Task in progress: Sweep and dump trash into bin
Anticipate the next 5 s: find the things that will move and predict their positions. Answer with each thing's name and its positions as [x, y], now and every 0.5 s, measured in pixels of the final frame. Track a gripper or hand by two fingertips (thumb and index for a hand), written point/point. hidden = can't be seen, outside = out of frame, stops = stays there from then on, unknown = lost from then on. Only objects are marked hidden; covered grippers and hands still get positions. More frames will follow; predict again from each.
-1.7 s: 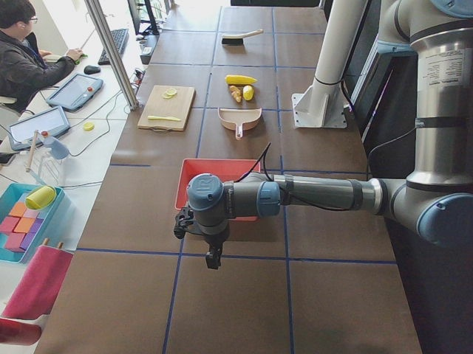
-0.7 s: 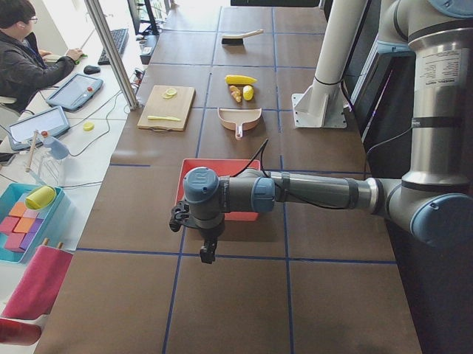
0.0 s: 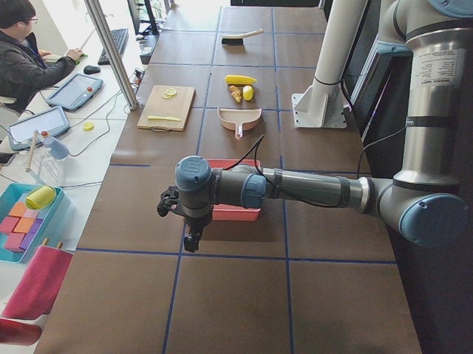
robot's left gripper: [196, 246]/[207, 221] [195, 242]/[206, 218] [195, 240]/[207, 216] [195, 240]/[206, 215] [195, 238]/[207, 214] [195, 238]/[207, 213] [193, 236]/[206, 213] [182, 209]/[200, 190] [194, 156]/[214, 144] [215, 125]/[234, 118] [226, 121]/[244, 117]
robot's right gripper: [243, 5]/outside [241, 16]/[240, 11] [247, 27]/[246, 21] [249, 34]/[248, 28] [251, 38]/[250, 32] stops

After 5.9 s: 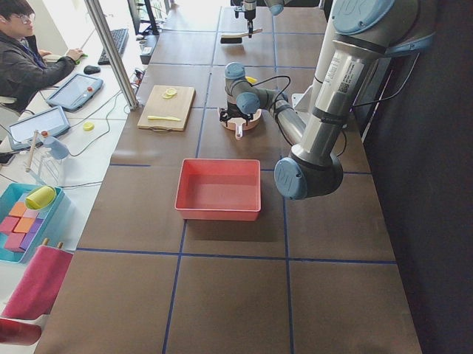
robot's left gripper: [228, 126]/[246, 125] [231, 129]/[249, 129] [234, 133]/[251, 133] [233, 133]/[251, 133] [233, 134]/[250, 134] [236, 138]/[249, 138] [238, 139]/[245, 139] [234, 137]/[241, 137] [232, 132]/[239, 133] stops

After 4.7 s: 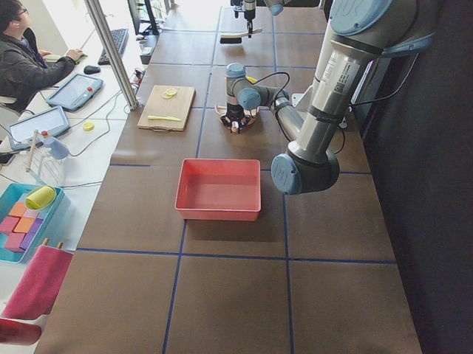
hand brush with black bristles: [239, 36] [239, 45] [239, 54] [241, 63] [245, 71] [249, 79] [250, 85] [252, 89] [253, 92] [252, 95] [251, 97]
yellow corn cob: [240, 80] [240, 80] [240, 80] [240, 80] [240, 83] [239, 86] [238, 93] [236, 98] [234, 101] [231, 103] [229, 104]
brown ginger root: hidden hidden hidden hidden hidden hidden [230, 102] [227, 106] [225, 109] stops
robot's right gripper: [250, 37]/[249, 36] [249, 40]/[249, 38] [249, 54]/[249, 52] [253, 64]/[253, 62] [259, 75]/[260, 73] [263, 82]/[263, 80] [262, 89]/[263, 87] [265, 93]/[265, 90] [266, 98]/[266, 95] [264, 104]/[265, 102] [264, 104]/[265, 102]

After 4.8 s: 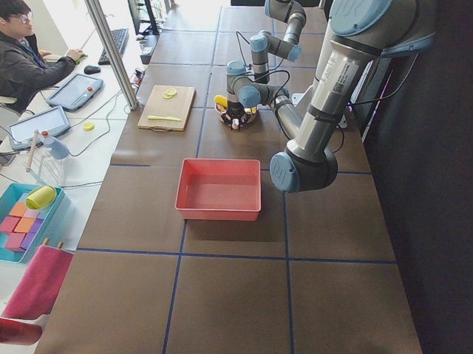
hand brush with black bristles: [251, 97] [252, 96] [252, 95] [253, 94] [254, 90] [255, 86] [255, 82] [250, 80] [247, 79] stops
beige dustpan: [236, 112] [236, 112] [236, 112] [236, 112] [236, 112] [236, 113] [235, 112] [233, 111] [231, 110] [226, 110] [221, 110]
yellow corn cob: [229, 104] [229, 104] [228, 104] [228, 105] [228, 105] [228, 105] [228, 105] [225, 103] [221, 101] [215, 100] [209, 99]
robot's left gripper: [233, 130]/[239, 130] [233, 130]/[239, 130] [233, 130]/[239, 130] [233, 130]/[239, 130] [232, 130]/[239, 130] [233, 130]/[239, 130] [233, 130]/[239, 130] [231, 129]/[237, 129] [230, 129]/[236, 128] [228, 124]/[234, 124] [221, 129]/[228, 128]
robot's right gripper: [264, 105]/[264, 102] [264, 103]/[265, 100] [264, 103]/[264, 101] [264, 103]/[264, 101] [266, 98]/[266, 96] [269, 94]/[268, 91] [267, 87]/[267, 85] [260, 82]/[260, 79] [259, 80]/[258, 78] stops

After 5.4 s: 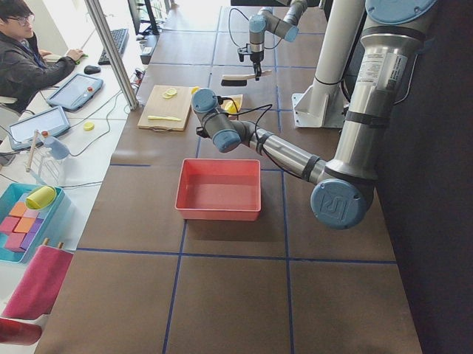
beige dustpan: [217, 110] [209, 133] [200, 156] [199, 169] [199, 179] [200, 189] [199, 192] [196, 193] [194, 194] [202, 199] [204, 201]
yellow corn cob: [205, 99] [196, 122] [188, 146] [187, 157] [188, 165] [189, 174] hidden hidden hidden [226, 178] [231, 183]
brown ginger root: hidden hidden [181, 160] [181, 166] [182, 174] [182, 182] [181, 185] [179, 186] [177, 187] hidden hidden
yellow toy potato: [231, 107] [224, 132] [217, 157] [216, 169] [216, 178] [217, 187] [215, 191] [213, 192] [211, 194] [221, 194] [229, 198]
robot's left gripper: [214, 139]/[221, 138] [200, 160]/[207, 160] [193, 194]/[201, 194] [195, 212]/[204, 211] [192, 221]/[201, 221] [189, 226]/[198, 227] [188, 224]/[197, 225] [188, 217]/[197, 218] [184, 222]/[194, 223] stops

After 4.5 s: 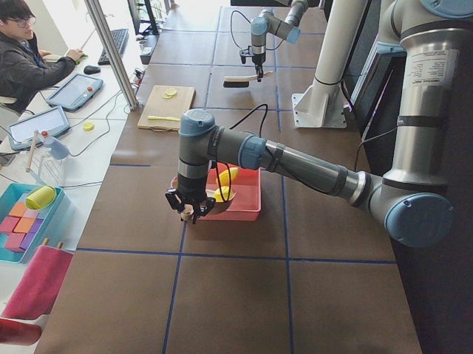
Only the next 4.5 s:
beige dustpan: [202, 199] [204, 201] [206, 202] [206, 193] [193, 176] [186, 157] [195, 138] [208, 123] [224, 119] [235, 119]
yellow corn cob: [226, 178] [232, 183] [237, 188] stops
yellow toy potato: [222, 194] [229, 199] [237, 204] [246, 206] stops
hand on the left: [46, 56]/[52, 53] [46, 56]/[52, 53] [46, 56]/[53, 53] [52, 60]/[58, 55] [54, 61]/[61, 56] [56, 61]/[63, 57] [55, 62]/[63, 57] [54, 62]/[63, 57] [55, 63]/[63, 57] outside
hand on the right: [75, 51]/[81, 49] [75, 51]/[81, 49] [75, 51]/[81, 49] [75, 51]/[81, 49] [75, 51]/[81, 49] [69, 47]/[77, 46] [51, 36]/[62, 34] [35, 27]/[45, 25] [20, 25]/[29, 22] [5, 30]/[21, 27]
robot's left gripper: [185, 220]/[194, 223] [184, 222]/[194, 225] [183, 222]/[193, 225] [188, 216]/[198, 218] [192, 201]/[202, 201] [188, 185]/[198, 182] [196, 163]/[205, 161] [214, 143]/[221, 142] [225, 139]/[232, 139] [231, 138]/[238, 139]

